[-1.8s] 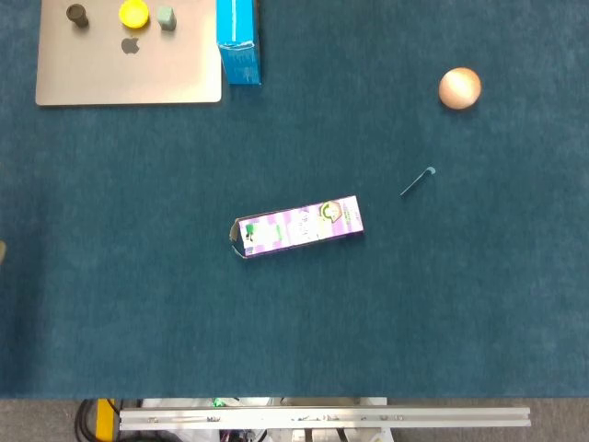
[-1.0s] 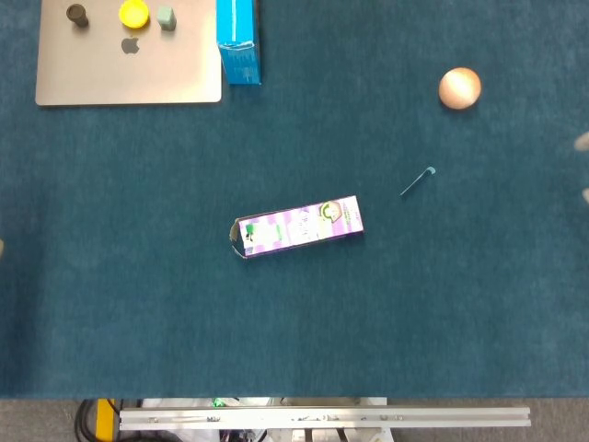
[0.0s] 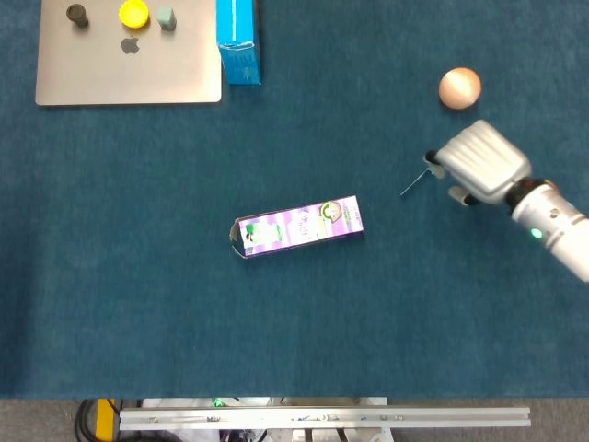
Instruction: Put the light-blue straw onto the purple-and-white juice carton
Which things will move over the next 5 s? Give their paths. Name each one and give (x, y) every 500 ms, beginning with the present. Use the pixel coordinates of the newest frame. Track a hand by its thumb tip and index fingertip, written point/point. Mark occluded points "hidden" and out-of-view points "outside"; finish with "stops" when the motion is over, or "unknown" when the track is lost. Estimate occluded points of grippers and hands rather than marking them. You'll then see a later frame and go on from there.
light-blue flat straw: (418, 180) (418, 180) (418, 180) (417, 180) (410, 181) (379, 191) (327, 213) (309, 213) (304, 213) (310, 215) (316, 217)
right robot hand: (450, 191)/(441, 176) (428, 189)/(423, 179) (410, 187)/(410, 182) (410, 187)/(409, 183) (403, 187)/(403, 184) (373, 196)/(376, 192) (324, 214)/(329, 209) (302, 211)/(307, 206) (299, 212)/(303, 206) (306, 211)/(310, 206) (311, 212)/(316, 207)

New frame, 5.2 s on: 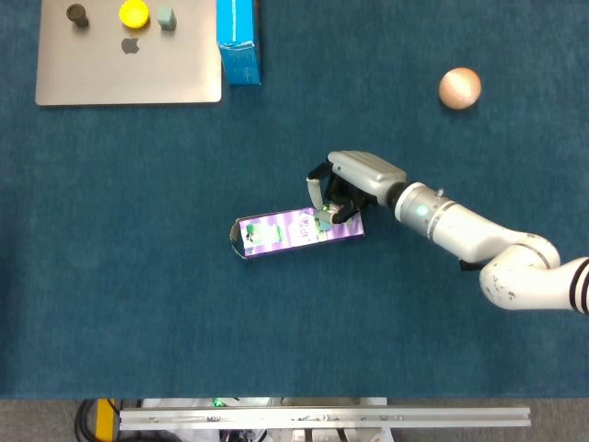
right robot hand: (314, 214)/(319, 208) (317, 216)/(325, 210) (318, 222)/(320, 203) (319, 217)/(321, 196) (340, 186)/(339, 181) (359, 185)/(352, 206) (358, 202)/(355, 225) (340, 203)/(338, 225) (335, 205)/(334, 227) (337, 209)/(337, 231) (331, 209)/(332, 229)

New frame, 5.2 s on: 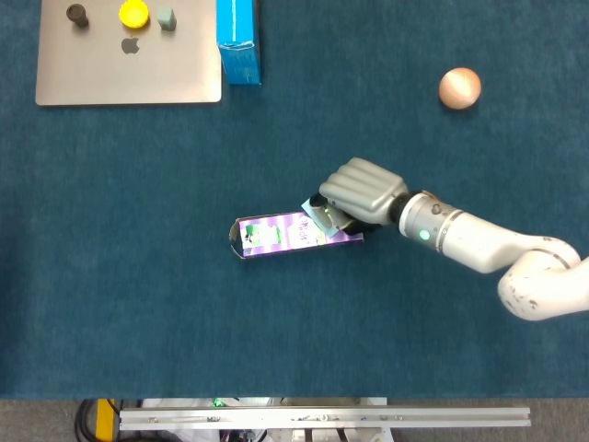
right robot hand: (327, 207)/(328, 227) (331, 216)/(334, 236) (332, 220)/(337, 240) (332, 221)/(336, 242) (333, 223)/(337, 243) (336, 222)/(341, 242) (335, 219)/(340, 239) (333, 219)/(337, 240) (334, 221)/(339, 241) (337, 218)/(341, 237) (375, 187)/(369, 205)

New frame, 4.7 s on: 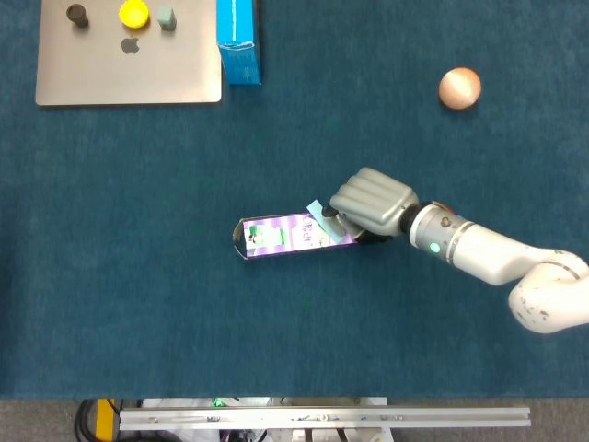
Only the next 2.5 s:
right robot hand: (339, 215)/(342, 235) (399, 168)/(387, 185) (540, 124)/(528, 124) outside outside outside
left robot hand: outside outside outside (1, 221)/(0, 149) (6, 227)/(1, 154) (10, 232)/(2, 158)

